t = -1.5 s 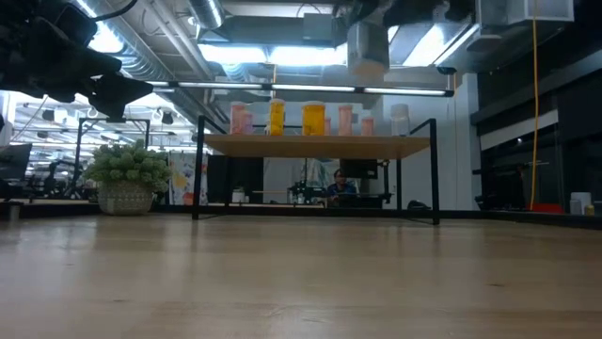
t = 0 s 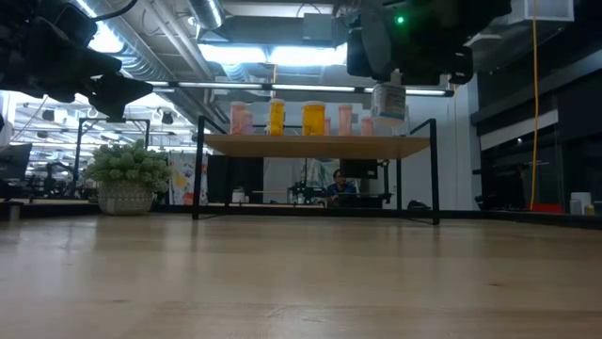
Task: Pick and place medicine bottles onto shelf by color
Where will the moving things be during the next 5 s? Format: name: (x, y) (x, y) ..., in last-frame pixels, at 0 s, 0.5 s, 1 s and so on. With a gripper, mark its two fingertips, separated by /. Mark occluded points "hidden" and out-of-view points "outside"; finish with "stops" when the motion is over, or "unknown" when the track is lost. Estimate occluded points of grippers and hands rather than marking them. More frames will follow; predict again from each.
large white medicine bottle: (388, 100) (385, 105) (382, 109) (381, 112) (376, 114) stops
robot's right gripper: (377, 81)/(398, 83) (371, 85)/(392, 87) (371, 94)/(391, 96) (371, 98)/(393, 100) (365, 105)/(392, 107) (357, 103)/(386, 103) (345, 57)/(373, 51) outside outside (375, 81)/(362, 91) (474, 112)/(447, 130)

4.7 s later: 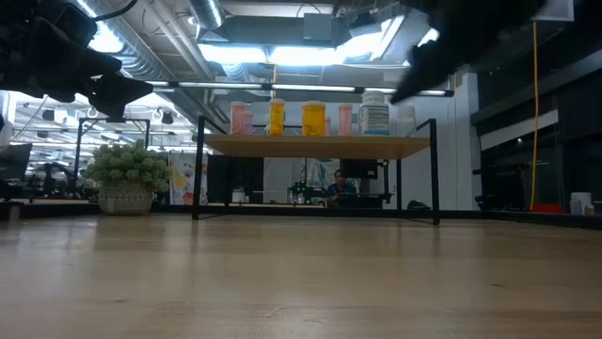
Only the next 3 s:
robot's right gripper: (399, 87)/(386, 102) (496, 111)/(467, 131) (496, 61)/(472, 90) (494, 68)/(473, 96) stops

